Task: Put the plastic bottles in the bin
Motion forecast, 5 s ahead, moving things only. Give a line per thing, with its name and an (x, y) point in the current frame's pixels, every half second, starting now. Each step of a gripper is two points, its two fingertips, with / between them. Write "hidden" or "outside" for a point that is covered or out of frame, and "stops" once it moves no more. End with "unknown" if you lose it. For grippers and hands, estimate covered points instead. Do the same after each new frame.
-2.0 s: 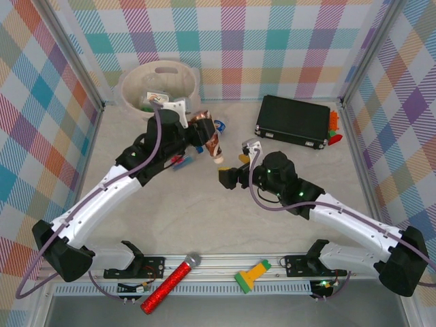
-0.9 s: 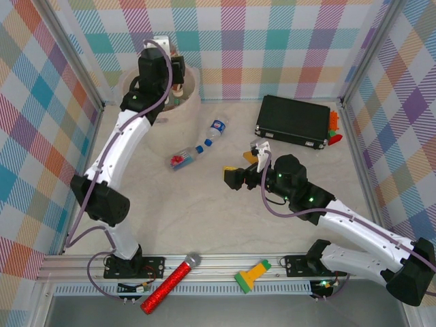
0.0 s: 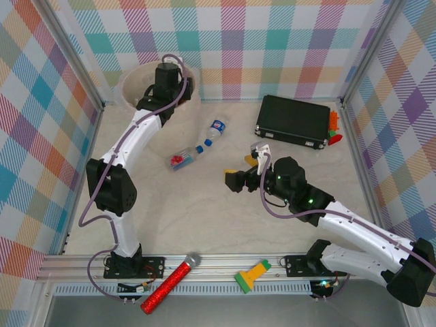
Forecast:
clear bottle with blue label: (217, 129) (217, 129) (217, 129) (217, 129) (217, 129) (217, 129) (217, 129) (218, 128) (217, 127) (212, 127) (206, 134)
robot's left gripper: (174, 80)/(185, 81) (167, 73)/(187, 74) (161, 72)/(187, 70) (165, 88)/(192, 85) (150, 125)/(176, 119) (138, 147)/(164, 140) (137, 152)/(162, 145) (136, 154)/(161, 147) (137, 154)/(161, 147) (154, 150)/(177, 142) (177, 143)/(198, 137)
robot's right gripper: (225, 171)/(244, 159) (225, 171)/(245, 159) (225, 171)/(245, 160) (222, 163)/(243, 160) (213, 152)/(227, 155) (209, 146)/(220, 150) (204, 139)/(213, 144) (204, 137)/(211, 141) (210, 143)/(215, 146) (214, 142)/(219, 143) (202, 160)/(208, 156)

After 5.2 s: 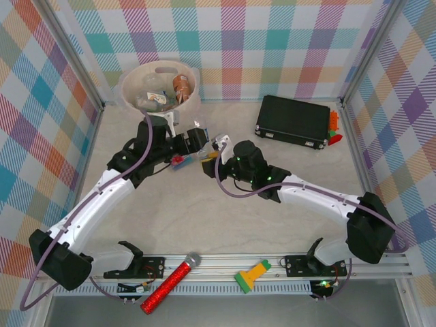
clear bottle with blue label: (202, 140) (200, 142) (201, 142) (197, 137) (178, 116) (154, 88) (161, 75) (160, 76) (174, 82) (169, 84) (168, 84)
robot's left gripper: (185, 140)/(204, 135) (194, 139)/(207, 136) (199, 140)/(209, 138) (196, 134)/(206, 133) (164, 109)/(175, 104) (146, 83)/(155, 74) (155, 67)/(162, 58) (155, 73)/(161, 63) (152, 79)/(164, 59) (153, 77)/(165, 59) (159, 74)/(173, 58)
robot's right gripper: (202, 162)/(207, 158) (201, 167)/(206, 162) (200, 169)/(210, 161) (204, 169)/(224, 155) (221, 163)/(243, 150) (224, 163)/(245, 150) stops

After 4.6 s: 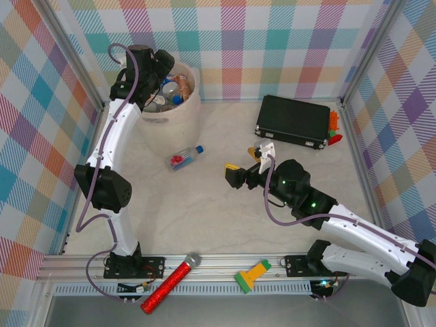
robot's left gripper: (154, 77)/(165, 59) (160, 74)/(176, 58) (159, 113)/(182, 102) (146, 147)/(171, 139) (135, 154)/(160, 147) (134, 158)/(159, 151) (134, 158)/(160, 152) (135, 158)/(161, 152) (135, 158)/(161, 152) (131, 162)/(157, 156) (131, 164)/(156, 158)
robot's right gripper: (226, 164)/(247, 151) (224, 165)/(245, 152) (218, 163)/(239, 157) (208, 153)/(218, 157) (198, 152)/(205, 159) (193, 147)/(200, 154) (190, 149)/(196, 154) (194, 149)/(201, 155) (183, 157)/(194, 163) (175, 162)/(188, 169) (191, 165)/(200, 169)

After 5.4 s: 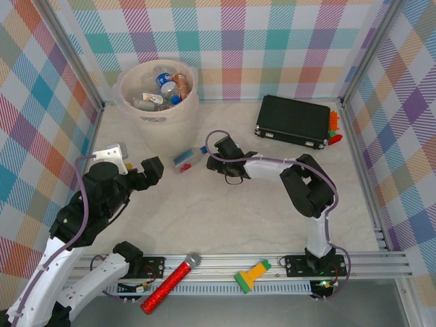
clear bottle with red flower label: (189, 159) (188, 159) (189, 160) (196, 162) (212, 162) (217, 166) (211, 157) (205, 156) (200, 156) (197, 153) (193, 149)
robot's left gripper: (132, 165)/(158, 159) (132, 165)/(157, 159) (130, 166)/(155, 160) (130, 167)/(155, 161) (131, 167)/(156, 162) (135, 166)/(160, 160) (164, 158)/(185, 149) (184, 142)/(196, 136) (191, 141)/(199, 137) (193, 141)/(197, 139) (181, 130)/(185, 128)
robot's right gripper: (211, 164)/(222, 168) (186, 161)/(201, 168) (178, 155)/(193, 163) (194, 162)/(208, 167) (205, 166)/(220, 169) (211, 173)/(223, 174) (206, 165)/(218, 162) (200, 168)/(211, 161) (198, 171)/(209, 164) (196, 173)/(212, 162) (206, 166)/(228, 154)

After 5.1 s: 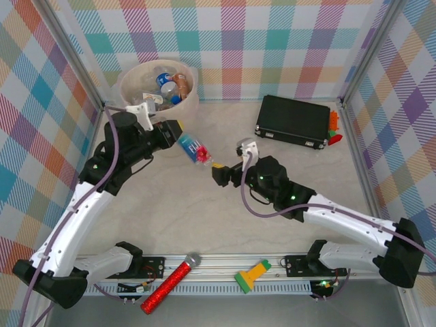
clear bottle with red flower label: (193, 148) (166, 116) (142, 86) (134, 74) (137, 84) (137, 90) (136, 93) stops
robot's left gripper: (175, 126)/(180, 124) (137, 86)/(144, 84) (120, 65)/(127, 62) (116, 50)/(122, 47) (126, 70)/(132, 69) (129, 75)/(135, 73) (130, 74)/(136, 73) (124, 76)/(143, 71) (108, 84)/(135, 72) (108, 146)/(132, 132) (116, 167)/(140, 156)
robot's right gripper: (214, 163)/(237, 152) (227, 160)/(250, 149) (225, 162)/(248, 151) (225, 160)/(248, 149) (226, 160)/(249, 149) (226, 160)/(250, 149) (226, 161)/(250, 150) (227, 160)/(251, 150) (232, 156)/(257, 148) (250, 143)/(278, 139) (267, 150)/(293, 146)

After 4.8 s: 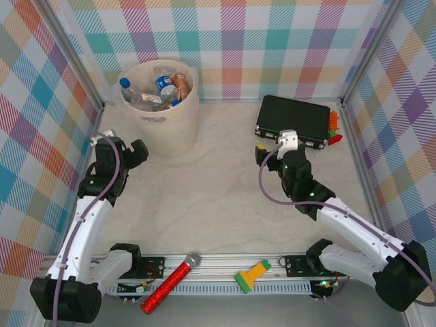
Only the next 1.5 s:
robot's left gripper: (113, 158)/(137, 146) (116, 164)/(139, 153) (125, 169)/(148, 162) (134, 164)/(157, 160)
robot's right gripper: (262, 144)/(289, 141) (278, 156)/(303, 152) (286, 159)/(311, 157) (285, 157)/(309, 155)

